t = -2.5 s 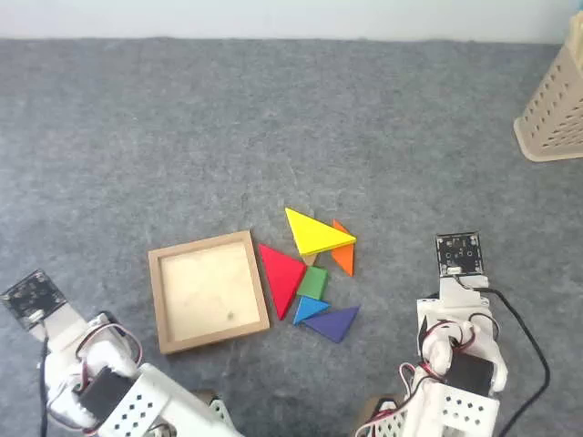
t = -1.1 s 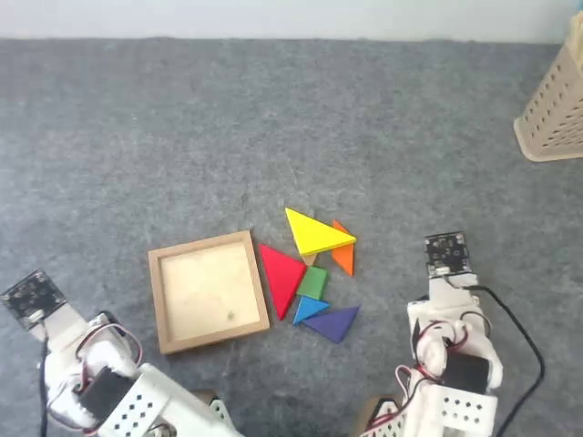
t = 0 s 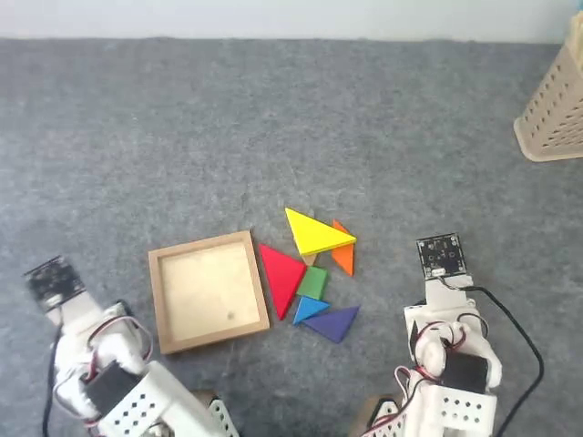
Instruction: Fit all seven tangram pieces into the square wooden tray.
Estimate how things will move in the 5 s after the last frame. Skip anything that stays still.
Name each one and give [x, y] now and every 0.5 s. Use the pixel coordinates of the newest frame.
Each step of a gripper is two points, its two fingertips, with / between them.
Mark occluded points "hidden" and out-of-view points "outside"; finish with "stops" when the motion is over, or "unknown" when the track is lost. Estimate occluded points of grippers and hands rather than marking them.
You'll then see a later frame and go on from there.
large red triangle: [281, 276] [281, 276] [281, 276] [281, 276] [281, 276] [282, 276] [282, 276] [284, 276] [278, 270] [273, 265] [267, 256]
green square: [312, 282] [312, 282] [312, 282] [312, 282] [312, 282] [313, 282] [313, 282] [314, 280] [301, 274] stops
left gripper: [109, 310]/[120, 303] [136, 273]/[149, 268] [162, 239]/[177, 235] [262, 228]/[293, 242] [277, 258]/[324, 283] [265, 259]/[308, 284] [264, 265]/[307, 290] [267, 263]/[312, 288] [264, 262]/[296, 278] [261, 260]/[287, 274] [256, 251]/[280, 264]

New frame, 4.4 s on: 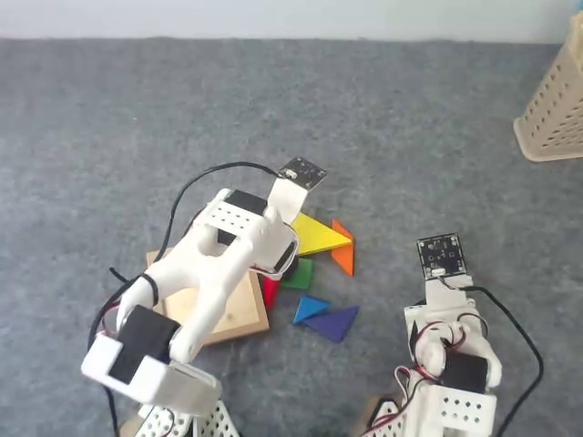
square wooden tray: [207, 291] [203, 291] [194, 293] stops
large red triangle: [274, 267] [269, 259] [261, 242] [220, 214] hidden hidden hidden [196, 256] hidden [197, 269] [196, 269]
left gripper: [262, 261]/[289, 275] [257, 254]/[281, 268] [251, 237]/[273, 251] [206, 214]/[222, 235] [189, 237]/[194, 264] [191, 243]/[197, 269] [182, 244]/[189, 269] [182, 245]/[187, 284] [155, 242]/[164, 282] [143, 281]/[166, 290] [146, 296]/[174, 303]

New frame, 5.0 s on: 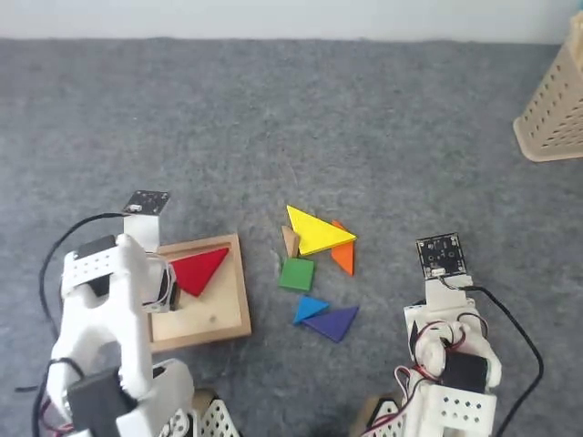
square wooden tray: [192, 293] [223, 271] [254, 248] [266, 239] [266, 239] [266, 239] [265, 239] [265, 239] [262, 239] [260, 239] [253, 239]
large red triangle: [196, 269] [229, 245] [263, 222] [276, 213] [276, 213] [276, 213] [276, 213] [276, 213] [275, 213] [273, 213] [265, 211]
large yellow triangle: [316, 232] [329, 233] [342, 234] [347, 235] [347, 235] [350, 235] [353, 235] [359, 234] [360, 234] [353, 230] [343, 217]
orange parallelogram: [343, 248] [343, 248] [343, 248] [343, 248] [343, 248] [344, 248] [344, 248] [344, 249] [343, 248] [337, 247] [322, 245]
small tan triangle: [291, 240] [304, 240] [317, 239] [322, 239] [322, 239] hidden hidden hidden [320, 249] [318, 251] [309, 249]
green square: [297, 274] [308, 274] [318, 274] [322, 274] [322, 274] [323, 275] [324, 277] [324, 279] [324, 279] [320, 285] [316, 290]
left gripper: [146, 296]/[174, 303] [177, 264]/[201, 271] [209, 233]/[228, 238] [257, 217]/[281, 225] [316, 212]/[353, 227] [328, 219]/[368, 234] [327, 229]/[369, 244] [328, 238]/[369, 253] [334, 232]/[374, 247] [336, 225]/[363, 238] [331, 212]/[354, 224]

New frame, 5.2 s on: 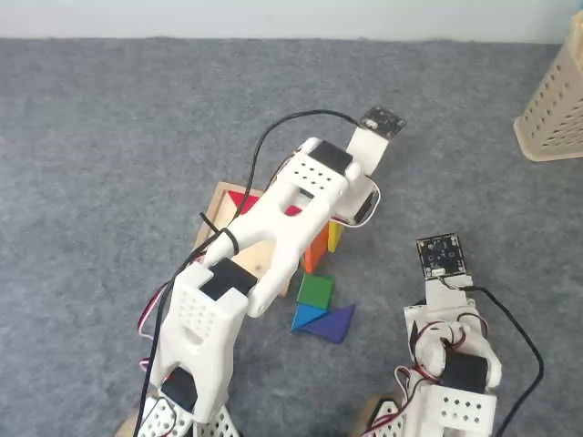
large yellow triangle: [339, 211] [298, 172] [223, 160] [204, 209] hidden [219, 221] [211, 230] [213, 230] [215, 231] stops
left gripper: [329, 206]/[352, 218] [289, 167]/[312, 178] [212, 157]/[237, 168] [194, 210]/[219, 220] [203, 219]/[229, 228] [205, 222]/[230, 229] [200, 226]/[226, 232] [200, 226]/[233, 233] [204, 231]/[235, 239] [208, 237]/[238, 244] [211, 240]/[239, 248]

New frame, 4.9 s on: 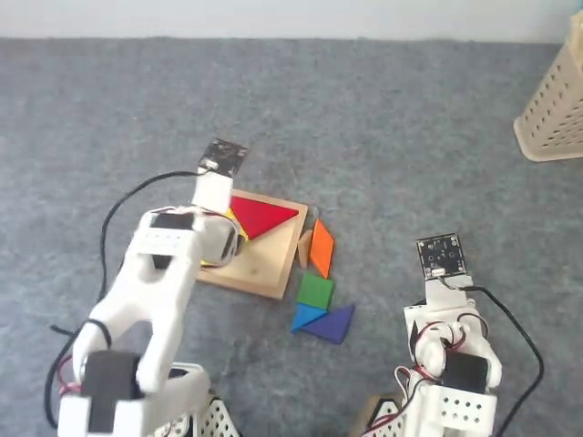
orange parallelogram: [322, 248] [322, 248] [322, 248] hidden hidden [319, 251] [319, 253] hidden [333, 217] [333, 217] [340, 207]
left gripper: [211, 241]/[240, 249] [208, 237]/[235, 245] [229, 236]/[257, 246] [287, 238]/[319, 256] [310, 240]/[341, 260] [307, 243]/[330, 257] [310, 247]/[332, 260] [304, 239]/[322, 250] [283, 232]/[299, 242] [310, 209]/[328, 222] [316, 202]/[334, 214]

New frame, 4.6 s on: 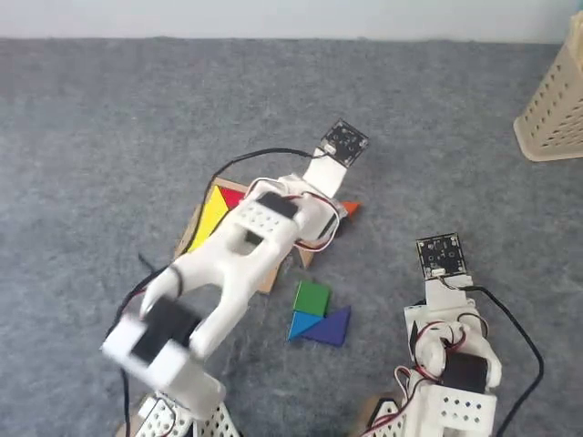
orange parallelogram: [333, 217] [341, 204] [349, 192] [354, 185] [354, 185] hidden [352, 189] [352, 195] [351, 201] [349, 201] [347, 196]
left gripper: [315, 205]/[334, 218] [316, 201]/[334, 213] [317, 197]/[334, 208] [325, 189]/[344, 200] [344, 174]/[368, 188] [341, 175]/[377, 191] [335, 183]/[372, 206] [336, 183]/[369, 205] [337, 183]/[367, 203] [336, 192]/[364, 210] [338, 189]/[357, 202]

